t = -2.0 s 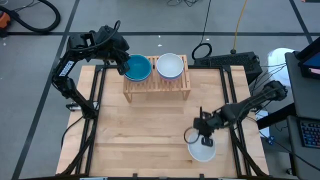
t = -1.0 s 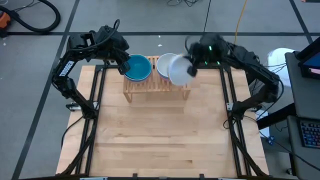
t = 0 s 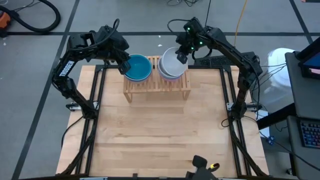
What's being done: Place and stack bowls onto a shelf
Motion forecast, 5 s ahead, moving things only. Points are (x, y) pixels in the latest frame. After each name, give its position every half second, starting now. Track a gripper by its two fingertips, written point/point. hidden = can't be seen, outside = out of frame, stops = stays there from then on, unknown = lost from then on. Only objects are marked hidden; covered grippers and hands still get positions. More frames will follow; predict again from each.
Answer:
white bowl: (174, 62) (174, 65) (174, 67) (174, 68) (170, 69) (170, 68) (170, 67) (172, 68) stops
robot's left gripper: (129, 56)/(130, 58) (129, 56)/(130, 58) (129, 56)/(130, 58) (129, 56)/(130, 58) (129, 56)/(130, 58) (129, 55)/(131, 58) (154, 48)/(155, 51) (166, 52)/(167, 55) (173, 44)/(173, 47) (182, 43)/(183, 46) (179, 39)/(180, 42)
robot's right gripper: (176, 51)/(176, 51) (176, 55)/(177, 54) (173, 57)/(173, 56) (172, 56)/(172, 56) (169, 59)/(169, 56) (172, 51)/(173, 47) (181, 42)/(183, 37) (185, 42)/(186, 37) (188, 41)/(189, 37) (193, 49)/(194, 44) (186, 66)/(186, 62)

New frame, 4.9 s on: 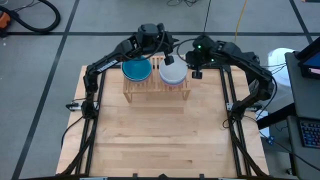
robot's left gripper: (179, 40)/(180, 43) (167, 37)/(168, 41) (136, 47)/(137, 50) (102, 57)/(103, 61) (74, 61)/(74, 64) (52, 63)/(52, 67) (37, 72)/(37, 76) (35, 80)/(35, 84) (26, 91)/(26, 95) (30, 104)/(30, 108) (42, 109)/(42, 112)
robot's right gripper: (187, 65)/(187, 61) (189, 59)/(189, 55) (208, 51)/(210, 47) (222, 51)/(224, 46) (235, 55)/(237, 50) (248, 58)/(250, 53) (256, 67)/(259, 63) (255, 76)/(257, 71) (254, 80)/(256, 76) (245, 81)/(247, 77) (247, 84)/(248, 80)

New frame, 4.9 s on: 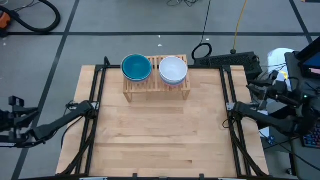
robot's left gripper: (40, 108)/(40, 111) (47, 111)/(48, 114) (49, 113)/(50, 116) (64, 105)/(65, 108) (80, 92)/(82, 95) (99, 82)/(100, 85) (109, 80)/(110, 82) (114, 80)/(115, 82) (119, 83)/(120, 85) (121, 84)/(122, 87) (123, 86)/(124, 88)
robot's right gripper: (245, 83)/(246, 79) (247, 87)/(248, 83) (237, 86)/(238, 82) (227, 82)/(228, 78) (220, 80)/(222, 76) (214, 81)/(216, 78) (209, 84)/(211, 80) (206, 85)/(208, 82) (205, 86)/(206, 83) (203, 88)/(205, 85) (202, 90)/(203, 87)

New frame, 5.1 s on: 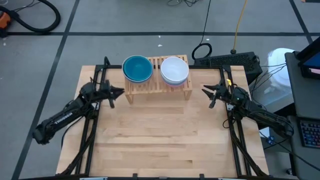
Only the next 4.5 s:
robot's left gripper: (125, 89)/(125, 91) (127, 108)/(126, 110) (124, 120)/(123, 122) stops
robot's right gripper: (202, 90)/(203, 87) (200, 102)/(200, 99) stops

